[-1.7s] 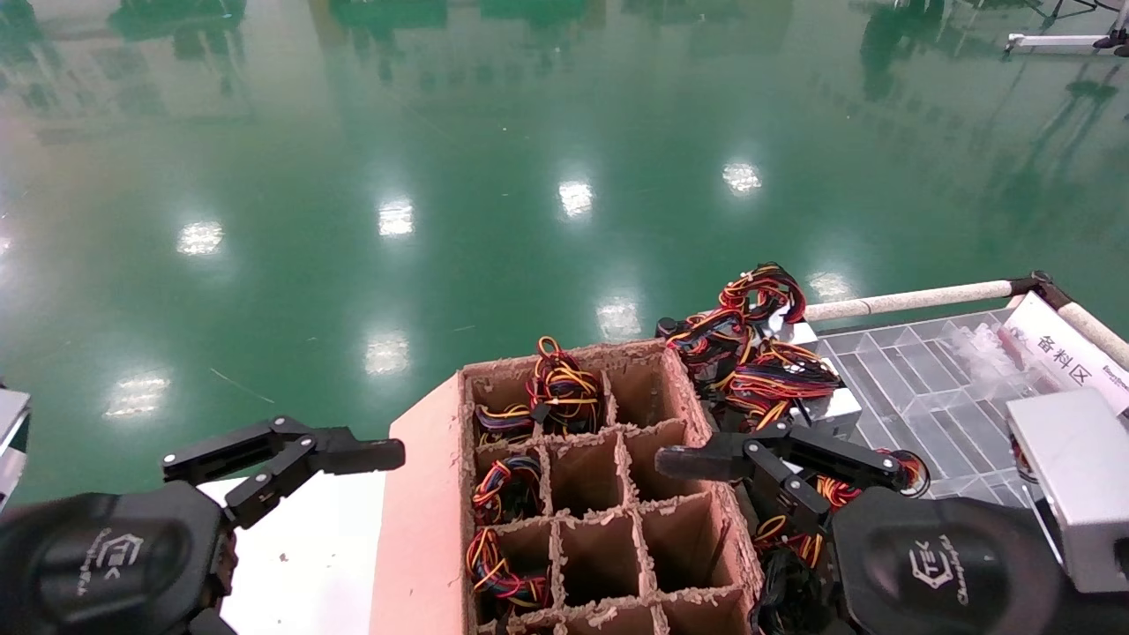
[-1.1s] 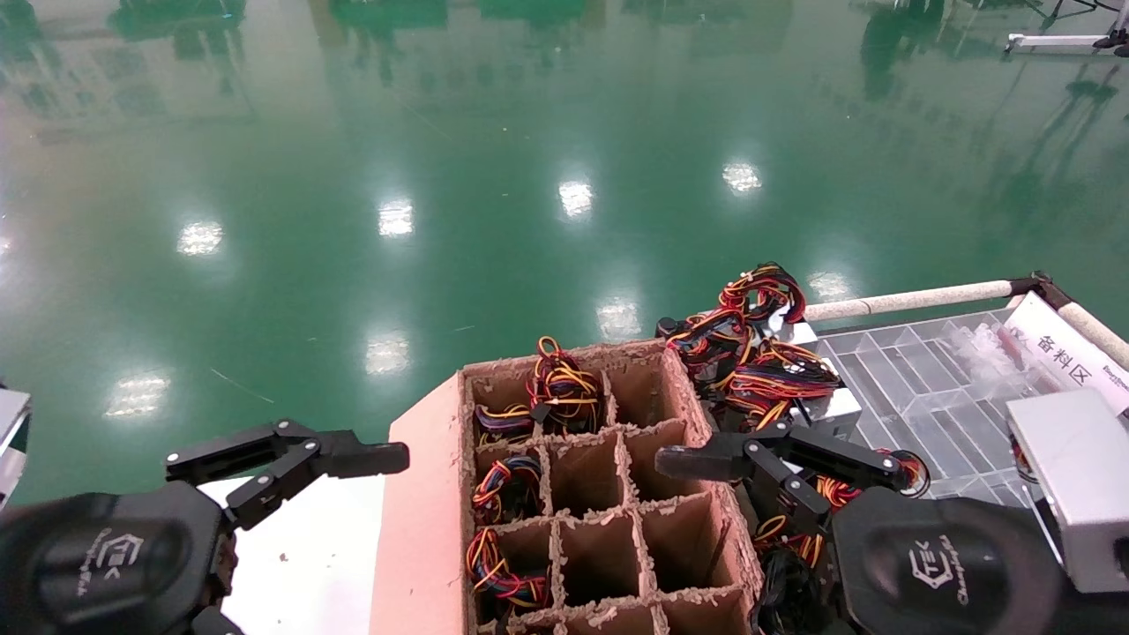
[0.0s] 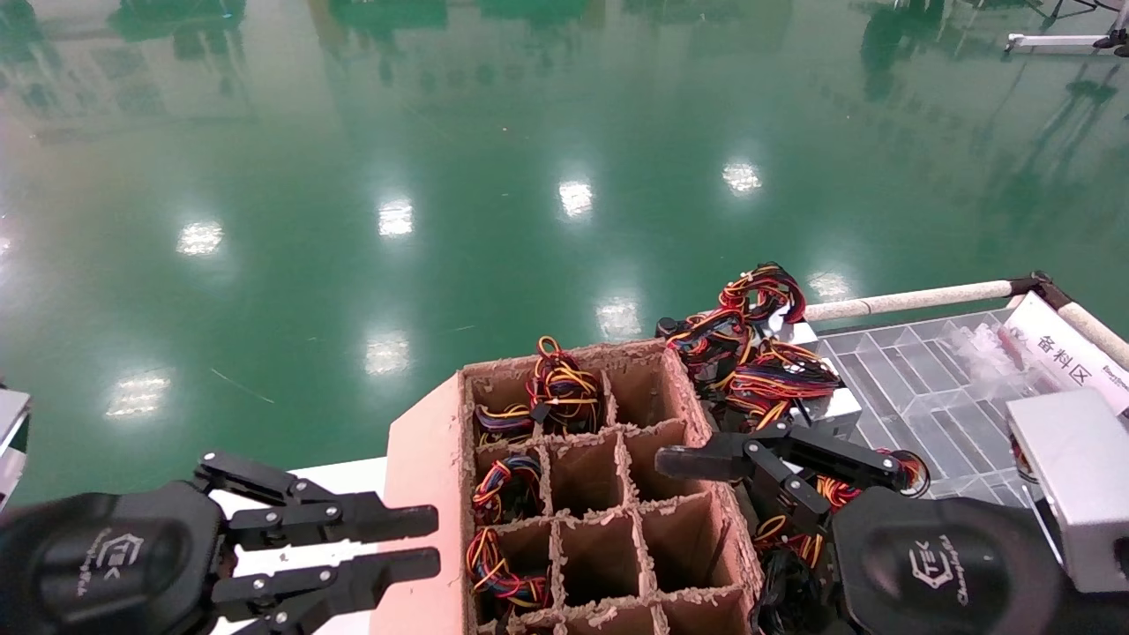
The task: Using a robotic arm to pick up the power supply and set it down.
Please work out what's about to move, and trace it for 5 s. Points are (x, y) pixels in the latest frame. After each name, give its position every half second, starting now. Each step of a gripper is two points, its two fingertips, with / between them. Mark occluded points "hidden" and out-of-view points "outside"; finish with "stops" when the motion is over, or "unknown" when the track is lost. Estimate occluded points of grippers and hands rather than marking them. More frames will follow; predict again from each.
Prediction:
grey power supply with coloured cables: (568, 402) (568, 402) (568, 402) (568, 402) (568, 402) (568, 398) (569, 387) (570, 376) (628, 299) (787, 232) (983, 260)
left gripper: (437, 519)/(441, 561) (436, 517)/(440, 561) (433, 502)/(436, 581) (421, 471)/(415, 620) (407, 455)/(385, 633) stops
right gripper: (656, 460)/(670, 633) (620, 396)/(597, 527) (589, 352)/(542, 447) (576, 342)/(530, 420) (573, 351)/(541, 405) (569, 357)/(555, 382) (575, 336)/(563, 354) (580, 316)/(571, 326) (661, 189)/(650, 198) (857, 71)/(844, 83) (1044, 18)/(1030, 34)

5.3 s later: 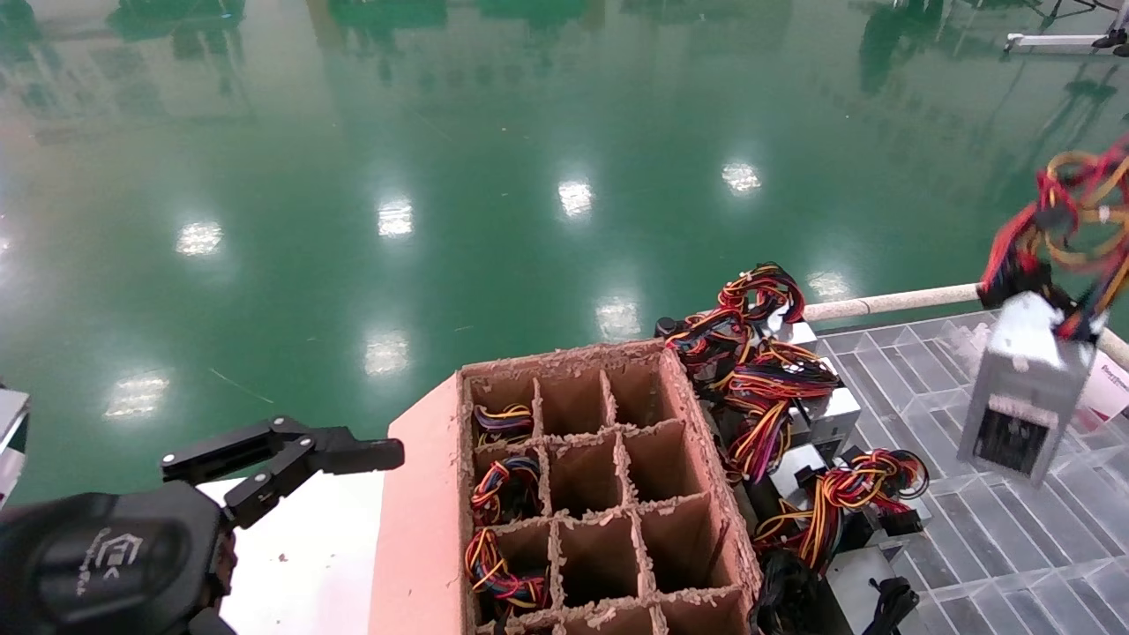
grey power supply with coloured cables: (1037, 340) (1039, 444) (1043, 532) (1004, 553) (1014, 575) (1005, 586) (993, 586) (989, 573) (1013, 572) (1027, 552) (1027, 549)
right gripper: outside outside outside (1077, 469)/(1065, 485) (1065, 506)/(1055, 520) (1055, 519)/(1043, 534) (1050, 522)/(1039, 538) (1054, 502)/(1043, 516) (1087, 492)/(1074, 506) outside outside

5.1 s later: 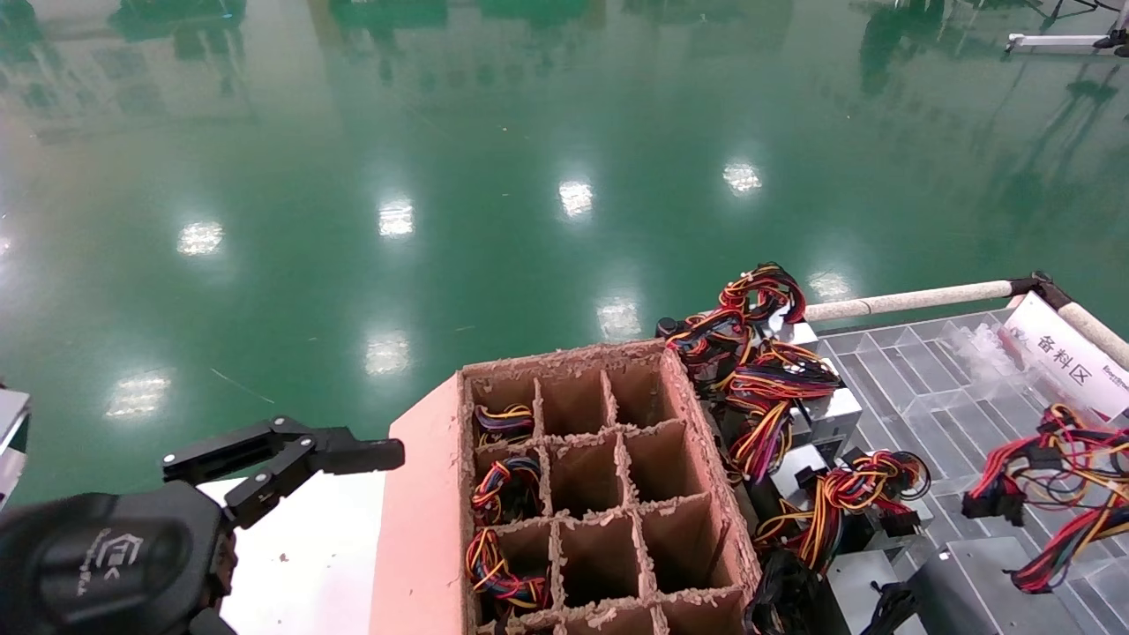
grey power supply with coloured cables: (1027, 549) (1005, 534) (998, 534) (1008, 582) (1051, 612) (1055, 630) (1058, 611) (988, 564) (946, 562) (934, 563) (925, 560)
right gripper: outside (1106, 459)/(1094, 473) (1095, 476)/(1083, 490) (1103, 517)/(1090, 531) outside outside outside (1039, 478)/(1027, 492) (1022, 492)/(1011, 508) (1017, 489)/(997, 524) (1017, 480)/(985, 540)

